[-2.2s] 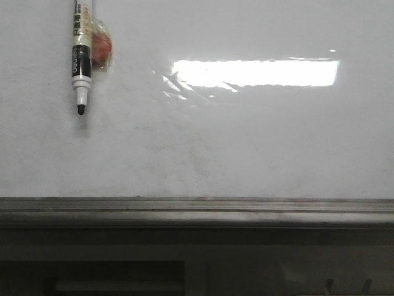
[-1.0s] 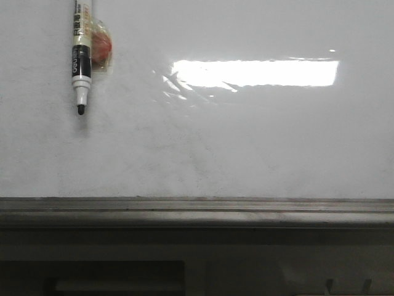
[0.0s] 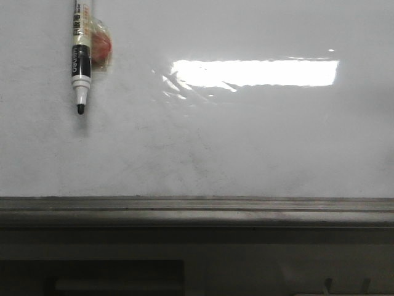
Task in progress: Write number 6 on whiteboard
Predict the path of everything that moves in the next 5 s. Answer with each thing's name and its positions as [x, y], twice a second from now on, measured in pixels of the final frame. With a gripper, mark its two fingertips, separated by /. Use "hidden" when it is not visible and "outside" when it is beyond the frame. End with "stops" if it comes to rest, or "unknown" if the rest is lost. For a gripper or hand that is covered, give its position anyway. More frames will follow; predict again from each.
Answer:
black whiteboard marker with taped red magnet: [83, 49] [83, 49] [83, 49] [92, 47] [115, 40] [137, 34] [159, 39] [181, 45] [188, 39] [224, 13] [257, 14]
left gripper: outside outside outside [104, 40]/[56, 62] [124, 43]/[89, 56] [145, 46]/[121, 50] [161, 67]/[144, 61] [180, 79]/[164, 71] [188, 70]/[172, 64] outside outside
right gripper: outside outside outside outside outside outside outside [239, 2]/[247, 26] [236, 0]/[242, 9] outside outside

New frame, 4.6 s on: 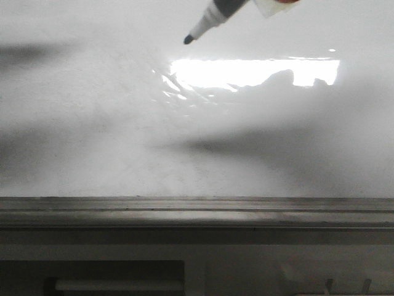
black whiteboard marker with taped red magnet: [233, 6] [263, 16] [296, 30] [318, 42] [301, 50] [271, 23] [251, 14] [252, 20] [210, 16] [163, 29] [117, 49]
left gripper: outside outside outside outside outside outside [296, 8]/[259, 5] [292, 15]/[262, 13] outside outside [121, 64]/[103, 67]
right gripper: outside outside [331, 3]/[343, 10] [349, 9]/[364, 17] [329, 14]/[347, 22] outside outside outside outside outside outside

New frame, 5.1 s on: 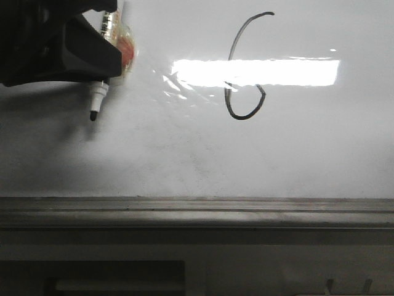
left gripper: [121, 64]/[103, 67] [88, 35]/[72, 38] [56, 6]/[40, 9] outside outside outside outside outside outside outside outside

